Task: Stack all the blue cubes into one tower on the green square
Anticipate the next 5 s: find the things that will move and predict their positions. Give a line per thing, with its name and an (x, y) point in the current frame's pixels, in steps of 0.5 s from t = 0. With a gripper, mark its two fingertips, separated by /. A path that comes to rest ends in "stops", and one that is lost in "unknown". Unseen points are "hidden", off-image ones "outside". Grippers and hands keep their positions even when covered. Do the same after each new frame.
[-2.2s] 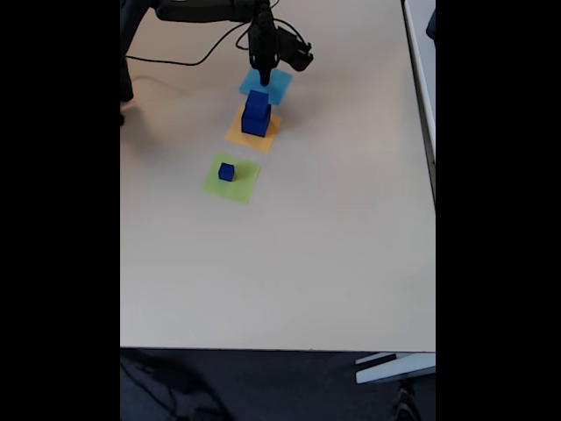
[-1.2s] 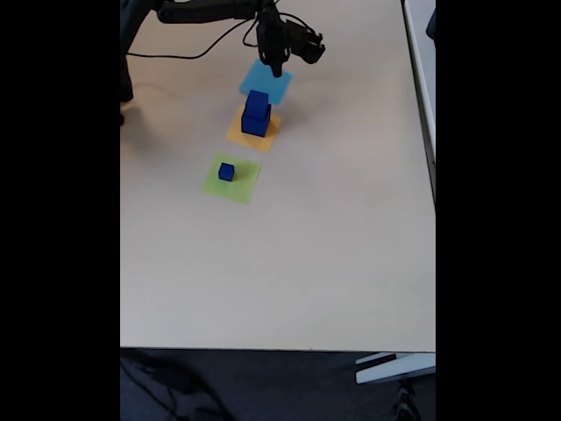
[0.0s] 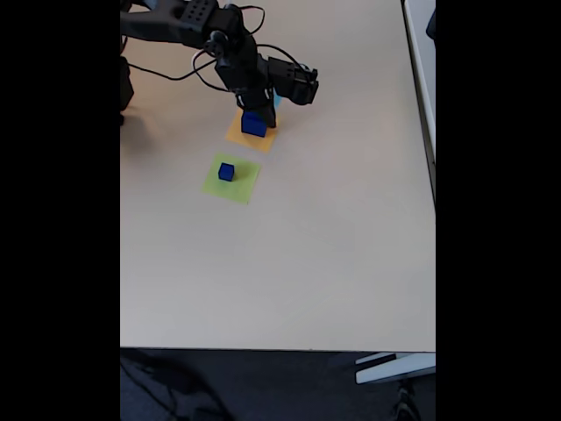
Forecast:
tiny blue cube: (272, 124) (251, 137) (231, 151) (228, 157) (226, 162) stops
gripper: (275, 121)/(275, 123) (244, 137)/(244, 139) (234, 146)/(234, 148) (233, 152)/(233, 154) (231, 155)/(231, 157) (230, 159)/(230, 162) (228, 161)/(228, 163) (229, 161)/(228, 164) (229, 162)/(228, 170) (244, 127)/(243, 139) (274, 68)/(270, 85)

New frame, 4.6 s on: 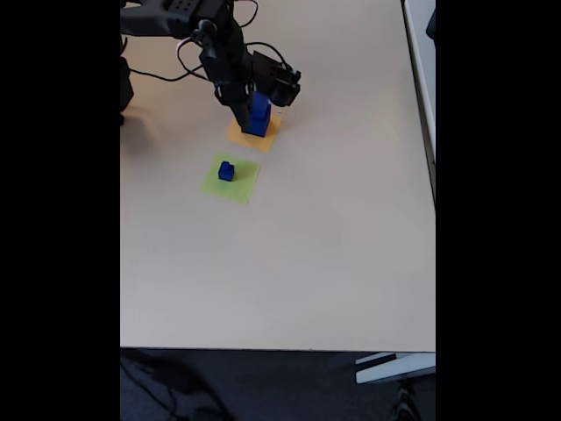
medium blue cube: (257, 104) (257, 104) (257, 104) (257, 104) (257, 104) (257, 102) (262, 86) (269, 67) (269, 72) (268, 77) (268, 80)
gripper: (251, 114)/(250, 126) (276, 63)/(271, 81) (275, 67)/(270, 90) (268, 79)/(260, 107) (264, 94)/(256, 122) (262, 98)/(258, 115) (262, 97)/(260, 109) (275, 64)/(270, 76) (278, 64)/(273, 74) (276, 73)/(271, 83) (275, 78)/(270, 89)

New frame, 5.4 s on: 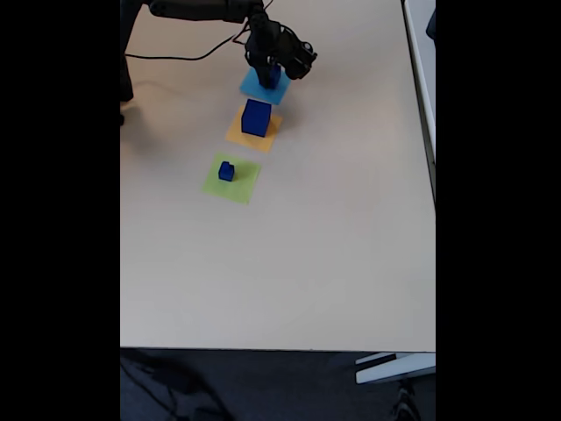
gripper: (276, 75)/(271, 86) (276, 74)/(269, 90) (287, 60)/(280, 81) (292, 72)/(286, 99) (268, 107)/(262, 131) (251, 126)/(245, 149) (236, 140)/(230, 161) (230, 148)/(225, 169) (230, 153)/(226, 173) stops

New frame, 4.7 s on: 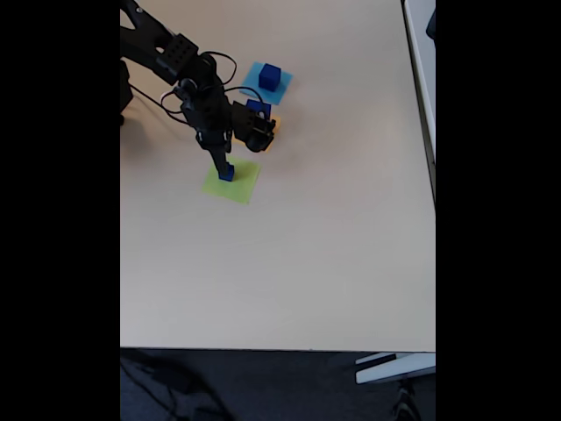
tiny blue cube: (225, 165) (225, 165) (225, 165) (225, 165) (225, 165) (225, 165) (225, 165) (225, 165) (225, 165) (234, 152) (249, 129)
gripper: (230, 153)/(226, 173) (230, 153)/(227, 171) (229, 154)/(227, 168) (227, 157)/(225, 170) (227, 161)/(225, 174) (226, 160)/(224, 173) (228, 159)/(226, 171) (228, 160)/(226, 171) (228, 159)/(227, 162) (228, 150)/(228, 152) (258, 107)/(257, 109)

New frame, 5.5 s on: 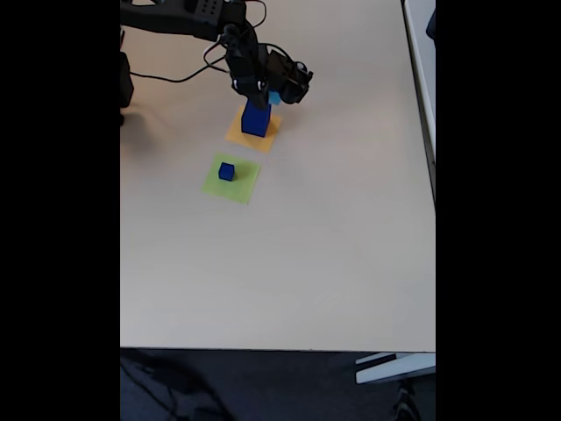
gripper: (267, 104)/(267, 106) (265, 105)/(265, 107) (260, 105)/(259, 107) (258, 105)/(258, 107) (258, 105)/(258, 107) (258, 106)/(257, 109) (258, 106)/(257, 114) (278, 86)/(278, 96) (245, 131)/(240, 153) (241, 145)/(234, 167) (239, 147)/(232, 169)

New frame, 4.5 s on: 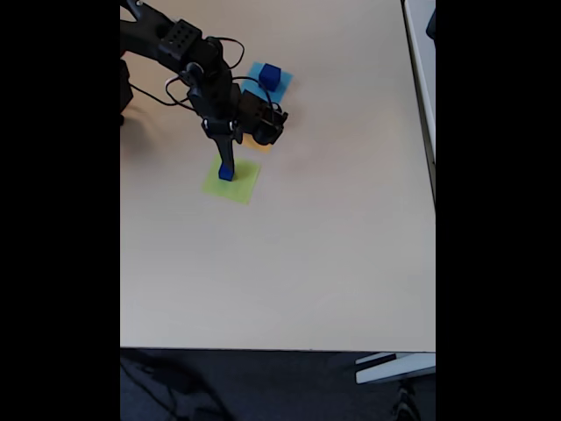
small blue cube: (226, 172) (226, 172) (226, 172) (226, 172) (226, 172) (226, 167) (234, 136) (255, 85) (274, 59) (275, 57) (271, 60)
gripper: (241, 145)/(234, 167) (239, 147)/(232, 169) (234, 155)/(228, 177) (230, 159)/(225, 180) (228, 162)/(224, 181) (227, 161)/(226, 168) (232, 133)/(231, 139) (258, 77)/(255, 83) (279, 54)/(276, 60) (273, 57)/(271, 63) (272, 61)/(270, 66)

